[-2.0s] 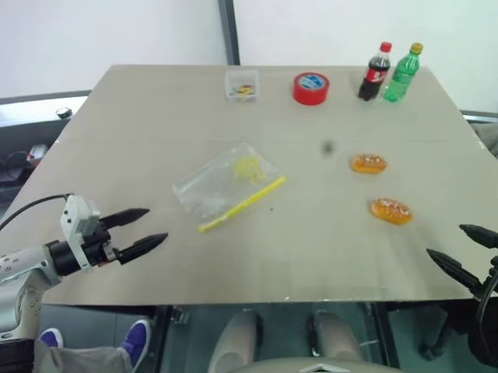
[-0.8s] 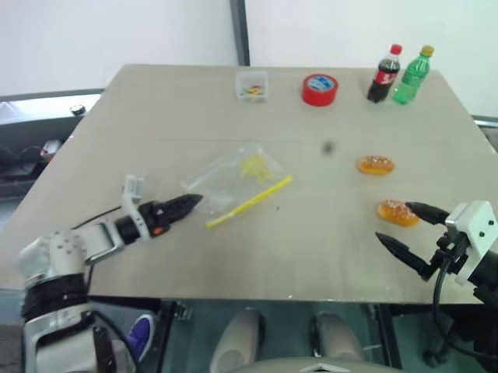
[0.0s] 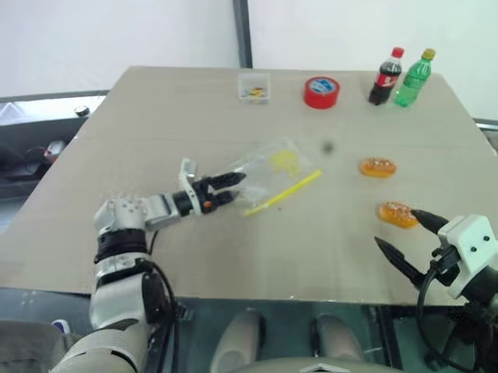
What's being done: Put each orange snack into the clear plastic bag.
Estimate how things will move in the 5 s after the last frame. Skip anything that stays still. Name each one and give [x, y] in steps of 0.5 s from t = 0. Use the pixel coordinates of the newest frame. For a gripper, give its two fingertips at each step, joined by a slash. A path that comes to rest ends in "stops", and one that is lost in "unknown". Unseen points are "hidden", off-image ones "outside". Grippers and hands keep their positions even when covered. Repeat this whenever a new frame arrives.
clear plastic bag with yellow zip: [271, 176] [284, 169] [288, 166] [276, 157] [270, 155] [280, 163] [275, 165] [275, 146] [281, 136] [287, 136] [301, 157]
orange bread roll with sprinkles: [399, 214] [396, 214] [392, 211] stops
orange bread roll with sprinkles: [377, 167] [373, 167] [370, 163] stops
left gripper: [247, 175]/[240, 193] [259, 179]/[255, 183] [262, 171]/[258, 176] [257, 156]/[253, 161] [253, 156]/[249, 162] [261, 166]/[258, 171] [258, 163]/[255, 167] [263, 146]/[260, 150] [269, 136]/[266, 141] [269, 139]/[266, 143] [261, 157]/[259, 164]
right gripper: [374, 237]/[411, 211] [361, 231]/[396, 203] [321, 203]/[340, 174] [303, 181]/[310, 167] [300, 172]/[302, 165] [302, 179]/[303, 173] [310, 182]/[321, 165] [301, 180]/[311, 162] [301, 162]/[310, 148] [306, 147]/[309, 141] [326, 147]/[329, 141]

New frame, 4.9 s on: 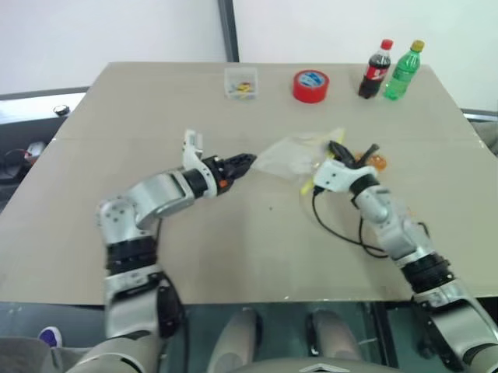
clear plastic bag with yellow zip: [302, 159] [298, 152] [295, 150] [292, 156] [292, 158] [294, 157] [289, 150] [287, 149] [285, 150] [287, 152] [290, 153]
left gripper: [257, 156]/[253, 162] [280, 159]/[284, 173] [293, 151]/[297, 167] [295, 163]/[296, 179] [296, 170]/[297, 185] [296, 169]/[297, 185] [299, 173]/[298, 187] [299, 163]/[298, 177] [300, 164]/[298, 170] [283, 157]/[282, 161] [267, 155]/[268, 159]
right gripper: [328, 146]/[331, 141] [321, 149]/[324, 144] [317, 151]/[320, 146] [315, 150]/[318, 146] [316, 148]/[319, 143] [317, 145]/[320, 141] [316, 145]/[319, 141] [313, 144]/[316, 139] [312, 144]/[315, 139] [319, 145]/[322, 141] [320, 152]/[323, 148]

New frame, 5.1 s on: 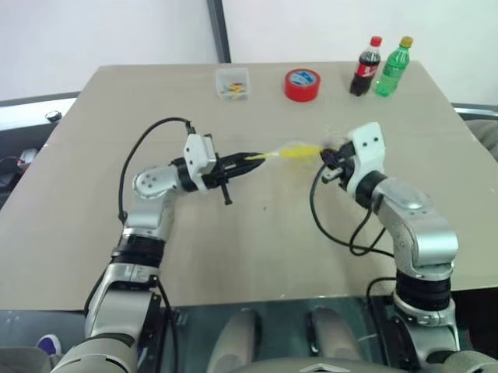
clear plastic bag with yellow zip: [291, 153] [289, 157] [291, 157] [290, 160] [285, 160] [282, 161] [286, 161] [291, 162] stops
left gripper: [265, 155]/[265, 159] [262, 157]/[264, 162] [261, 159]/[263, 163] [263, 162]/[264, 166] [259, 161]/[265, 175] [252, 156]/[271, 193] [265, 158]/[277, 185] [269, 169]/[270, 173] [268, 167]/[269, 170] [267, 165]/[268, 169] [270, 169]/[271, 173]
right gripper: [320, 154]/[322, 150] [314, 155]/[316, 151] [319, 161]/[331, 148] [316, 170]/[322, 154] [314, 165]/[316, 161] [316, 159]/[318, 155] [314, 161]/[316, 157] [315, 164]/[318, 159] [305, 163]/[321, 152] [293, 158]/[319, 145] [287, 166]/[312, 151]

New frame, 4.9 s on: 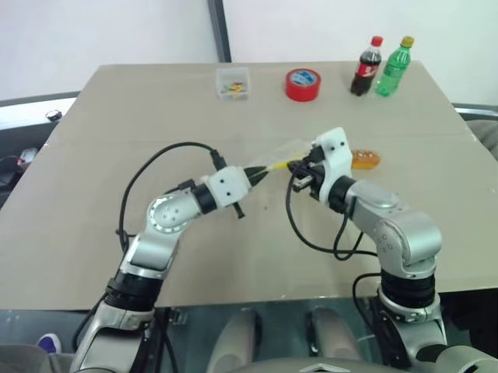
clear plastic bag with yellow zip: [290, 157] [284, 166] [286, 161] [280, 157] [285, 153] [289, 154] [291, 156] [282, 163] [277, 162] [274, 159] [272, 159]
orange bread roll with sprinkles: hidden [387, 205] [384, 204] hidden [385, 204] [383, 198] [329, 171] [303, 170] [297, 168] [292, 164] [291, 164]
left gripper: [268, 167]/[268, 171] [279, 179]/[279, 183] [275, 176]/[276, 181] [265, 169]/[266, 173] [266, 166]/[267, 170] [269, 165]/[270, 169] [272, 166]/[272, 170] [277, 181]/[277, 185] [268, 176]/[269, 180] [256, 166]/[258, 169] [254, 165]/[256, 169]
right gripper: [287, 164]/[313, 148] [289, 174]/[309, 163] [291, 165]/[293, 150] [302, 178]/[317, 145] [358, 207]/[382, 186] [373, 205]/[392, 193] [321, 180]/[340, 170] [297, 178]/[316, 166] [312, 171]/[335, 156] [335, 161]/[363, 141] [354, 167]/[373, 154]

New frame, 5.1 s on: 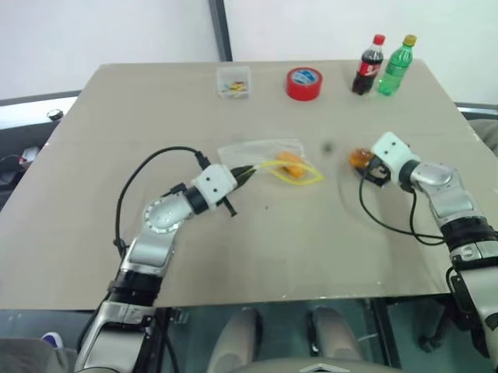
clear plastic bag with yellow zip: [272, 159] [272, 159] [271, 160] [266, 163] [262, 166] [265, 162] [266, 162] [290, 143] [294, 176] [288, 180] [287, 180]
orange bread roll with sprinkles: [291, 164] [291, 164] [290, 163] [289, 164] [282, 165] [285, 166] [286, 166] [317, 148] [313, 171] hidden hidden
orange bread roll with sprinkles: [365, 159] [366, 158] [296, 173] [288, 175] [278, 175] [273, 173] [275, 172] [303, 146] [297, 173] [291, 178] [290, 179]
left gripper: [254, 166]/[256, 169] [255, 166]/[257, 169] [258, 164]/[261, 168] [261, 176]/[263, 180] [258, 183]/[261, 186] [251, 166]/[254, 171] [251, 167]/[254, 171] [259, 122]/[262, 127] [262, 178]/[263, 183] [264, 180]/[265, 185] [267, 178]/[268, 183]
right gripper: [355, 167]/[373, 154] [360, 163]/[371, 153] [293, 181]/[309, 169] [286, 183]/[301, 169] [273, 183]/[296, 166] [316, 194]/[336, 171] [310, 173]/[313, 166] [336, 116]/[338, 109] [352, 196]/[363, 183] [315, 200]/[327, 179] [279, 191]/[285, 170]

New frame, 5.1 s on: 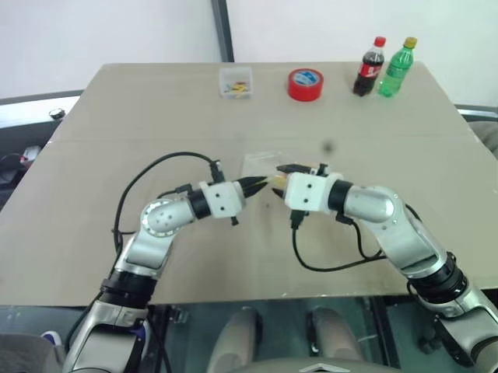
clear plastic bag with yellow zip: [287, 180] [287, 180] [286, 178] [287, 178] [285, 177] [279, 171] [280, 172] [279, 173] [281, 172] [294, 168] [294, 152]
orange bread roll with sprinkles: hidden [307, 178] [307, 177] [307, 177] [305, 177] [298, 176] [299, 177] [298, 179] [300, 178] [309, 173] [314, 159]
orange bread roll with sprinkles: [290, 179] [291, 178] [292, 176] [293, 177] [291, 179] [286, 179] [288, 180] [287, 181] [288, 180] [290, 173] [296, 161]
left gripper: [268, 177]/[268, 183] [267, 176]/[268, 181] [266, 175]/[266, 179] [267, 173]/[268, 179] [266, 170]/[267, 175] [254, 159]/[256, 163] [256, 160]/[258, 164] [256, 162]/[258, 166] [257, 161]/[259, 165] [259, 154]/[261, 159] [263, 133]/[265, 137]
right gripper: [272, 189]/[276, 168] [267, 184]/[269, 171] [268, 181]/[268, 175] [274, 179]/[274, 174] [303, 181]/[304, 176] [329, 184]/[333, 176] [288, 179]/[296, 161] [281, 172]/[285, 164] [292, 170]/[293, 164] [337, 163]/[339, 159] [351, 132]/[354, 127]

